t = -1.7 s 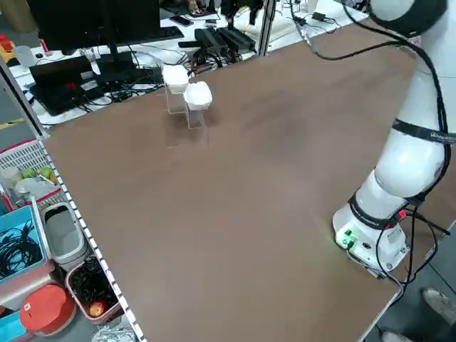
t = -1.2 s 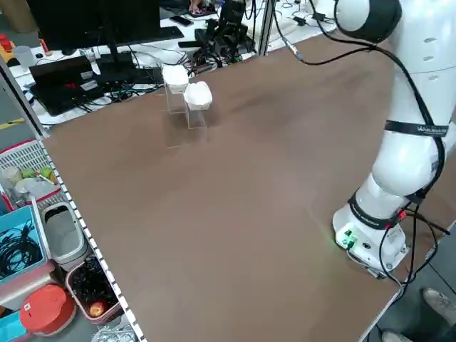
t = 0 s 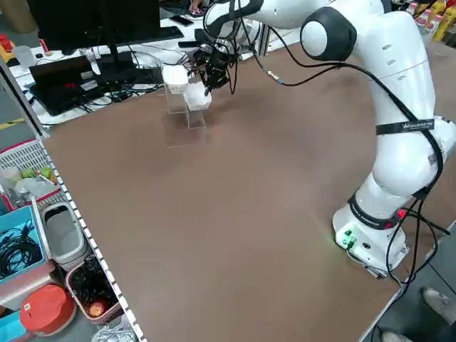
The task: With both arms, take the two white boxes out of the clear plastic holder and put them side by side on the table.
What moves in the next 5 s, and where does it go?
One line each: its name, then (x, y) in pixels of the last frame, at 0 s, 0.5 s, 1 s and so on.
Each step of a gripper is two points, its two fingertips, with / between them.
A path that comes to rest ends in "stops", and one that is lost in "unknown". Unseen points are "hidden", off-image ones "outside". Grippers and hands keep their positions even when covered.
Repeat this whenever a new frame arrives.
white box: (197, 95) (223, 86) (266, 85) (320, 90) (343, 92) stops
white box: (175, 78) (175, 78) (175, 78) (175, 78) (175, 78) (175, 78) (175, 78) (175, 78) (175, 78) (178, 77) (193, 69)
left gripper: (197, 83)/(207, 94) (226, 75)/(233, 83) (269, 73)/(274, 80) (322, 77)/(326, 84) (328, 72)/(334, 75) (303, 62)/(314, 60) (262, 62)/(276, 60) (210, 67)/(226, 70) (178, 74)/(195, 80) (182, 79)/(194, 84) (197, 66)/(207, 73)
right gripper: outside outside outside outside outside (359, 56)/(370, 58) (357, 64)/(367, 67) (353, 79)/(363, 82) (350, 88)/(360, 91) stops

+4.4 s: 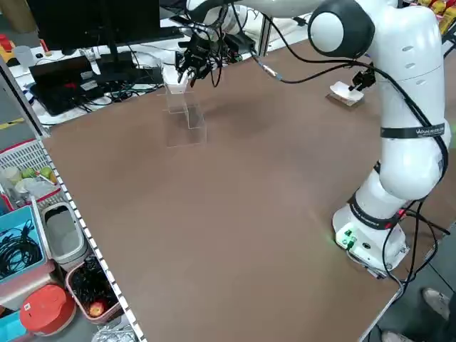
white box: (346, 93) (346, 93) (346, 92) hidden hidden hidden hidden hidden hidden (329, 58) (328, 61)
white box: (175, 78) (190, 70) (205, 62) (255, 67) (305, 72) (336, 80) (338, 88) stops
left gripper: (179, 81)/(192, 86) (194, 68)/(204, 75) (209, 56)/(217, 64) (259, 61)/(266, 69) (309, 66)/(315, 73) (340, 73)/(346, 80) (337, 78)/(343, 84) (313, 60)/(323, 62) (290, 42)/(303, 41) (269, 25)/(284, 22) (257, 18)/(275, 16)
right gripper: (350, 90)/(358, 91) (351, 90)/(357, 91) (351, 91)/(356, 91) outside outside outside outside outside outside (334, 55)/(337, 61) (333, 55)/(336, 61)

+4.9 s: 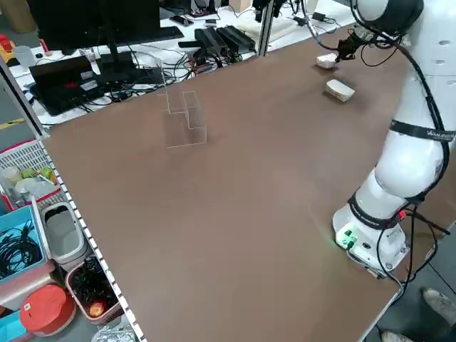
white box: (340, 90) (340, 90) (340, 90) (340, 90) (340, 90) (340, 90) (340, 90) (340, 90) (341, 90) (344, 70) (346, 51)
left gripper: (258, 19)/(276, 16) (254, 16)/(273, 14) (250, 15)/(272, 12) (250, 21)/(272, 18) (251, 26)/(273, 23) (250, 30)/(272, 26) (249, 33)/(271, 30) stops
right gripper: (333, 56)/(336, 62) (333, 49)/(340, 58) (334, 45)/(343, 56) (335, 55)/(346, 61) (337, 65)/(349, 66) (338, 73)/(349, 74) (339, 81)/(350, 82) (340, 87)/(349, 87) (341, 90)/(346, 88) (346, 69)/(351, 68) (351, 47)/(355, 48)

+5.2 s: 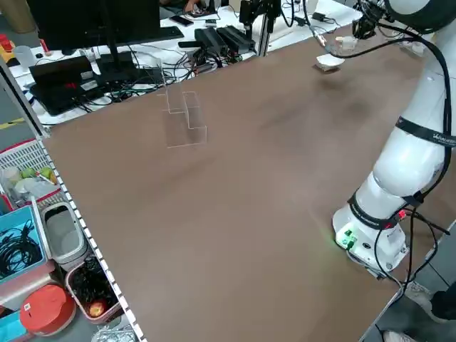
white box: (347, 43) (352, 44) (357, 45) (355, 48) (351, 53) (350, 53) stops
left gripper: (248, 36)/(270, 32) (248, 36)/(270, 32) (248, 36)/(270, 32) (248, 36)/(270, 33) (247, 37)/(269, 34) (247, 37)/(269, 34) (247, 37)/(269, 34) (247, 36)/(269, 33) (247, 35)/(269, 32) (247, 28)/(269, 25) (247, 20)/(269, 16)
right gripper: (353, 38)/(357, 40) (358, 40)/(361, 43) (362, 43)/(364, 46) (360, 46)/(362, 50) (356, 50)/(358, 54) (355, 51)/(357, 55) (354, 51)/(356, 56) (353, 51)/(357, 55) (351, 51)/(358, 55) (353, 41)/(362, 47) (354, 30)/(366, 36)

